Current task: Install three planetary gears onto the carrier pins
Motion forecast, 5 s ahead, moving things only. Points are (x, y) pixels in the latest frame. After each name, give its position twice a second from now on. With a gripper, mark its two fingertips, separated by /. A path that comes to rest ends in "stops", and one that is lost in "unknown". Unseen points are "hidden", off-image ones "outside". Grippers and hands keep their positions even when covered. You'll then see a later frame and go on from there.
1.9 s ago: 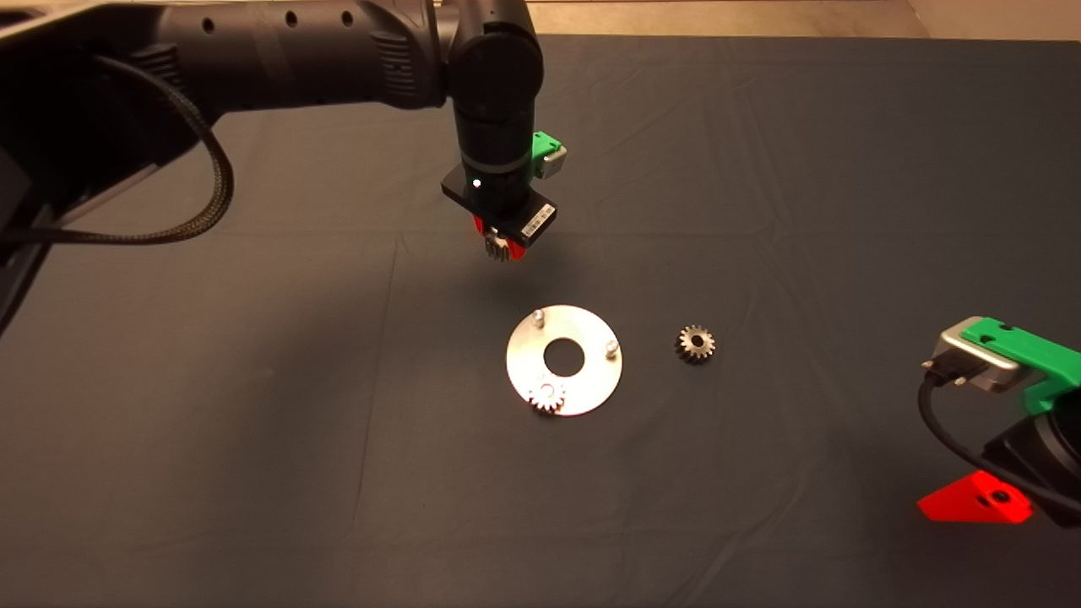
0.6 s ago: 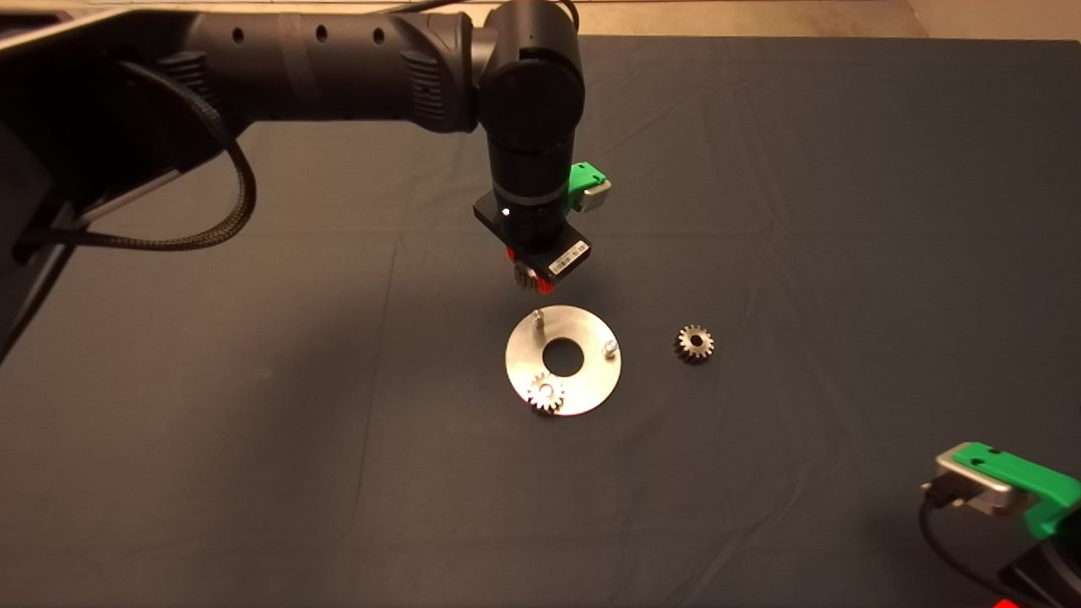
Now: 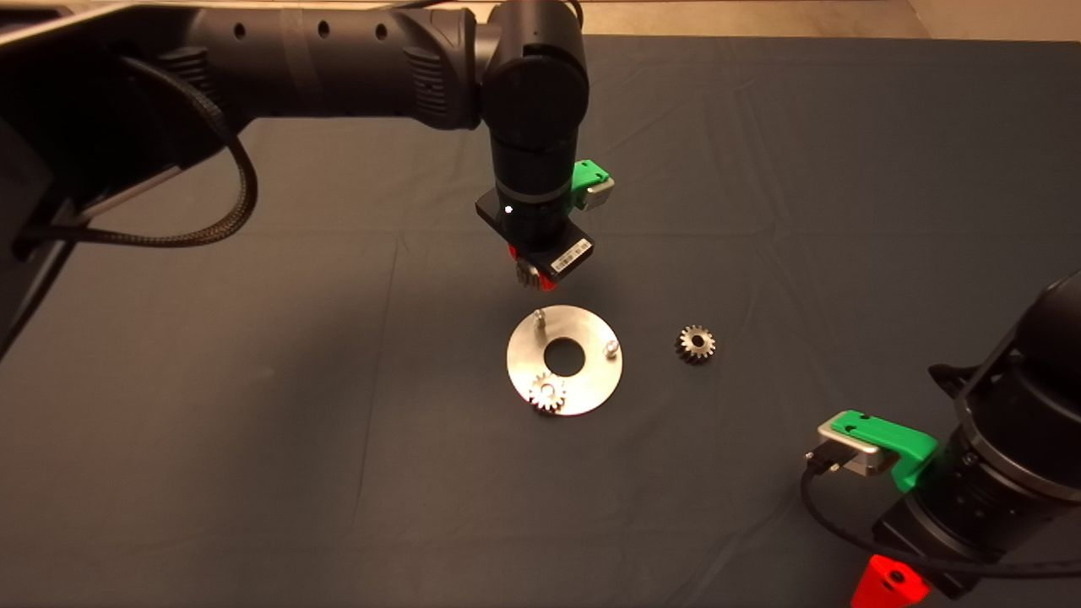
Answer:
small metal gear: (530, 272) (537, 277) (546, 284) (561, 295) (557, 298) (553, 307) (552, 325) (551, 323) (545, 320) (534, 315) (534, 311)
robot's left gripper: (527, 266)/(544, 281) (531, 268)/(548, 282) (542, 283)/(559, 299) (557, 284)/(574, 299) (553, 286)/(570, 300) (547, 293)/(562, 308) (551, 315)/(566, 331) (549, 309)/(564, 324) (540, 310)/(555, 325) (528, 308)/(542, 323) (525, 303)/(539, 317)
robot's right gripper: outside/(930, 554) outside/(930, 566) outside/(949, 576) outside/(954, 575) outside/(952, 573) outside/(949, 568) outside/(956, 566) stops

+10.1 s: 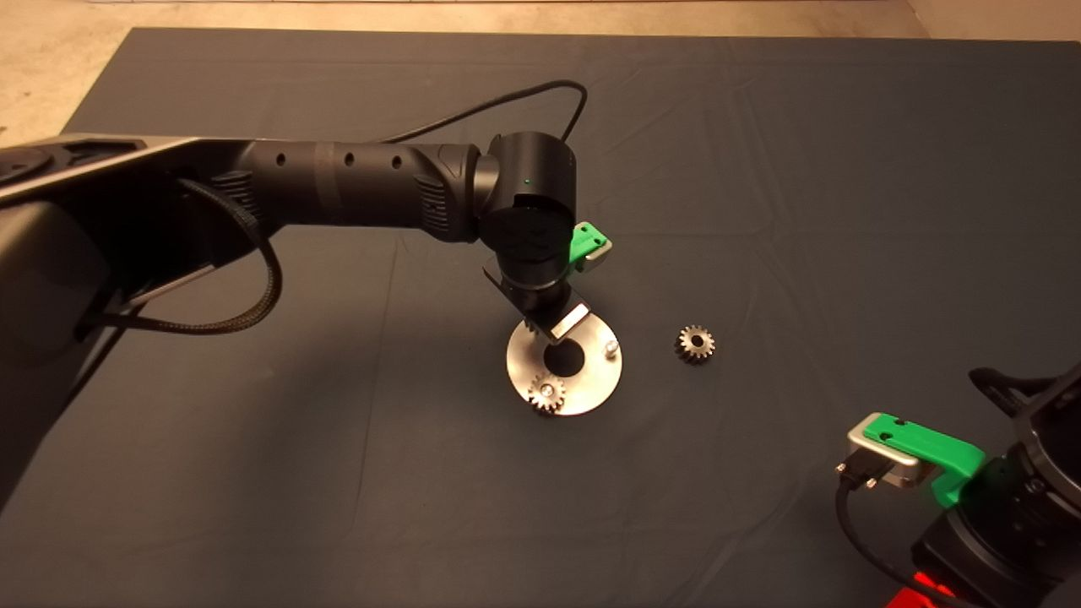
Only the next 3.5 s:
robot's left gripper: (533, 313)/(548, 327) (532, 313)/(547, 327) (528, 305)/(543, 319) (526, 309)/(541, 322) (524, 309)/(541, 323) (522, 307)/(542, 324) (516, 297)/(544, 321) (510, 261)/(544, 288)
robot's right gripper: outside/(954, 553) outside/(953, 553) outside/(953, 553) outside/(953, 551) outside/(953, 550) outside/(953, 550) outside/(953, 548) (878, 589)/(937, 525)

